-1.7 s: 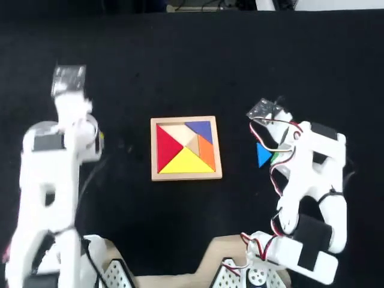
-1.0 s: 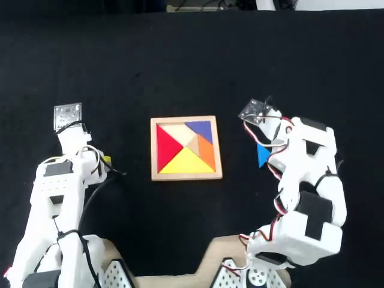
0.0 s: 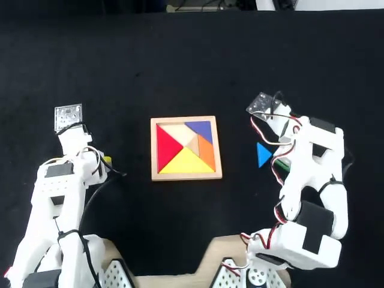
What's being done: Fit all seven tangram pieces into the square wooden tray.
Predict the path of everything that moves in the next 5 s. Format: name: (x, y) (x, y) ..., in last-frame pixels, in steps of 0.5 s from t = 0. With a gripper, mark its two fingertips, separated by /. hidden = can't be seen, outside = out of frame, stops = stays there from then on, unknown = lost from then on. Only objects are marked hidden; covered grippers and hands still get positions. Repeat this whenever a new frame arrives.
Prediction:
green square tangram piece: (285, 161) (285, 161) (285, 160) (286, 158) (280, 155) (248, 148) (215, 141) (190, 136) stops
right gripper: (283, 158)/(292, 148) (282, 161)/(291, 151) (282, 163)/(290, 154) (282, 163)/(290, 153) (276, 159)/(284, 150) (244, 152)/(252, 143) (211, 145)/(220, 137) (185, 139)/(194, 131) stops

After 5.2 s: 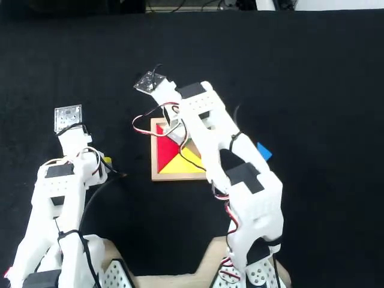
small blue triangle tangram piece: (263, 155) (263, 155) (263, 155) hidden hidden (263, 154) (265, 153) (266, 151) (265, 145) (261, 138) (260, 137)
left gripper: (95, 167)/(103, 166) (97, 168)/(105, 167) (99, 169)/(107, 167) (99, 169)/(107, 167) (102, 169)/(110, 168) stops
right gripper: (183, 140)/(191, 132) (179, 136)/(187, 128) (175, 133)/(183, 125) (184, 126)/(192, 119) (224, 137)/(233, 132) (263, 155)/(273, 150) (271, 157)/(280, 152) (273, 155)/(282, 151) (269, 146)/(277, 141) (260, 135)/(267, 129) (258, 131)/(266, 125)

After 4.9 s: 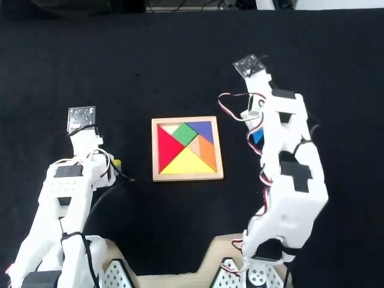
small blue triangle tangram piece: (260, 136) (262, 140) hidden hidden hidden (263, 147) (263, 147) (265, 147) (266, 145) (264, 144) hidden
right gripper: (258, 129)/(266, 123) (259, 140)/(267, 134) (263, 157)/(271, 151) (268, 154)/(276, 149) (255, 152)/(264, 150) (258, 146)/(267, 144) (260, 145)/(269, 143) (261, 146)/(269, 142) (262, 144)/(271, 140) (260, 142)/(268, 138) (236, 138)/(242, 131)

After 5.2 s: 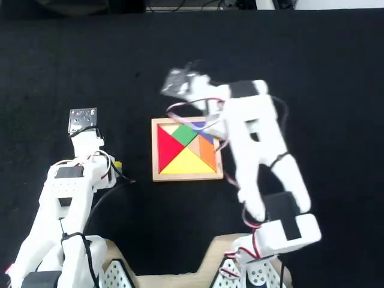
left gripper: (106, 170)/(113, 170) (100, 170)/(107, 169) (100, 170)/(107, 169) (100, 170)/(107, 169) (100, 170)/(107, 169) (99, 170)/(107, 169) (99, 169)/(107, 168) (104, 166)/(112, 165) (118, 159)/(125, 158) (131, 152)/(139, 152) (127, 147)/(135, 147)
right gripper: (221, 135)/(226, 127) (189, 131)/(190, 123) (173, 126)/(175, 118) (173, 130)/(174, 122) (173, 132)/(174, 124) (175, 130)/(176, 122) (179, 123)/(180, 115) (190, 121)/(193, 114) (212, 129)/(217, 123) (234, 137)/(241, 131) (241, 128)/(248, 123)

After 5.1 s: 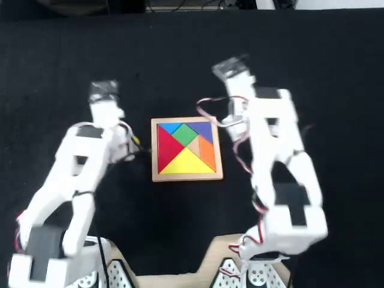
left gripper: (126, 146)/(134, 145) (67, 105)/(73, 104) (68, 117)/(74, 116) (77, 134)/(83, 134) (84, 146)/(89, 145) (86, 165)/(92, 165) (89, 185)/(94, 185) (93, 197)/(99, 198) stops
right gripper: (243, 125)/(250, 121) (263, 113)/(271, 109) (253, 118)/(260, 115) (248, 132)/(254, 130) (245, 137)/(252, 136) (246, 161)/(253, 159) (247, 184)/(253, 182) (247, 199)/(254, 196) stops

